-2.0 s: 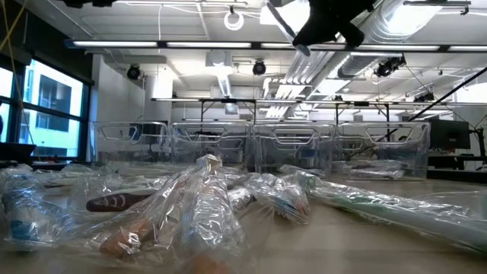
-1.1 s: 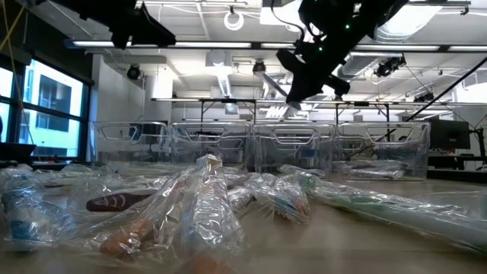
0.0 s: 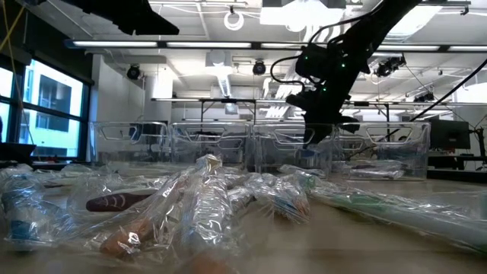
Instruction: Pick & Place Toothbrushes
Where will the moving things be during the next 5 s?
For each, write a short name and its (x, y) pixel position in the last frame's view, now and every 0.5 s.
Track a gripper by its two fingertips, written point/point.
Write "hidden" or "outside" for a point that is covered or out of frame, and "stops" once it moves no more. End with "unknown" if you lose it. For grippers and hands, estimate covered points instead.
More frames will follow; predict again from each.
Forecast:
blue-gray wrapped toothbrush: (298, 145) (296, 157) (294, 165) (294, 168) stops
robot's right gripper: (306, 147)/(307, 147) (310, 148)/(310, 149) (306, 146)/(308, 147) (296, 136)/(302, 139) (293, 95)/(296, 99) (298, 53)/(300, 58) (306, 48)/(306, 48) (310, 26)/(310, 26) (336, 36)/(336, 36) (336, 41)/(336, 41) (338, 27)/(338, 28)

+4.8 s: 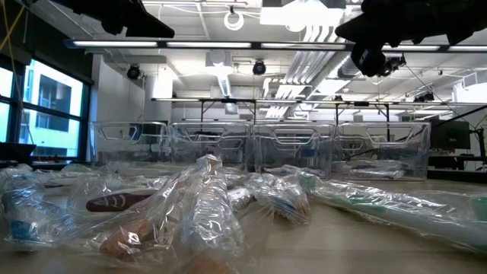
robot's right gripper: (336, 32)/(336, 32) (335, 23)/(335, 23) (338, 22)/(338, 23) (333, 4)/(333, 4) (339, 59)/(339, 59) (364, 98)/(364, 98) (368, 105)/(368, 105) (382, 131)/(386, 134) (356, 125)/(380, 139) (364, 137)/(381, 147) (368, 187)/(385, 194)

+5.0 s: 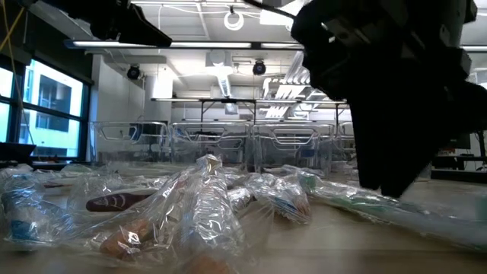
green wrapped toothbrush: (412, 203) (414, 204) (418, 204) (420, 172) (404, 89) (340, 15) (283, 7) (274, 6) (273, 6) stops
robot's left gripper: (172, 42)/(171, 44) (172, 42)/(171, 43) (172, 42)/(171, 43) (172, 41)/(171, 42) (174, 37)/(173, 38) outside outside outside outside outside outside
robot's right gripper: (368, 187)/(385, 194) (393, 221)/(407, 223) (429, 225)/(431, 225) (422, 162)/(422, 162) (398, 86)/(398, 86) outside outside outside outside stops

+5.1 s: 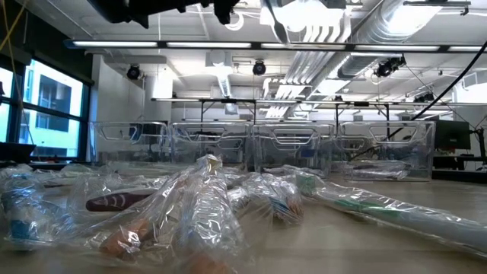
green wrapped toothbrush: (269, 8) (270, 10) (270, 11) (270, 11) (271, 11) (271, 11) (271, 11) (258, 14) (206, 37) (178, 59) (155, 101)
robot's left gripper: outside outside outside outside outside outside outside outside (211, 12)/(211, 11) (188, 51)/(188, 50) (166, 95)/(167, 95)

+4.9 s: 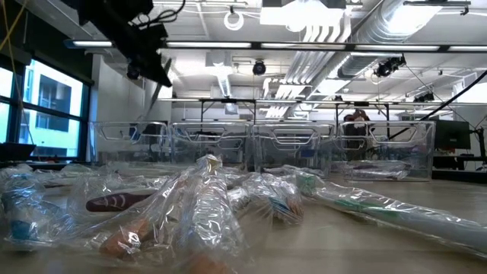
green wrapped toothbrush: (156, 93) (151, 134) (145, 154) (143, 163) stops
robot's left gripper: (169, 87)/(169, 87) (164, 123)/(165, 123) (161, 135)/(163, 135) (163, 130)/(167, 130) (176, 100)/(178, 100) (189, 34)/(189, 35) (187, 11)/(186, 13) (181, 18)/(176, 22) (182, 18)/(177, 21) (180, 25)/(173, 28) (179, 19)/(170, 21)
robot's right gripper: outside outside outside outside outside (362, 1)/(362, 1) outside (352, 24)/(352, 24) (349, 19)/(349, 19) (349, 17)/(349, 17) (349, 15)/(349, 15)

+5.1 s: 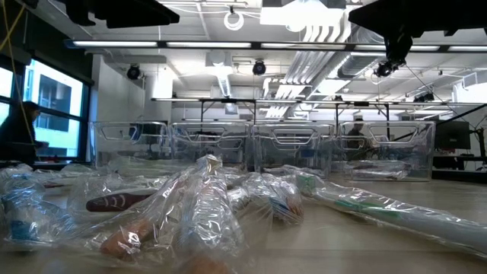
robot's left gripper: (179, 19)/(170, 21) (177, 5)/(164, 5) outside outside outside (182, 5)/(177, 5) (177, 22)/(172, 23) (175, 23)/(170, 24) (172, 34)/(166, 35) (172, 34)/(166, 34) (170, 40)/(163, 39)
robot's right gripper: (349, 16)/(349, 16) (349, 17)/(349, 17) (350, 14)/(350, 14) (350, 14)/(350, 14) (350, 15)/(350, 15) (345, 1)/(345, 1) (325, 14)/(325, 14) (295, 16)/(295, 16) (287, 12)/(287, 12) (344, 92)/(344, 92) (344, 109)/(350, 116)

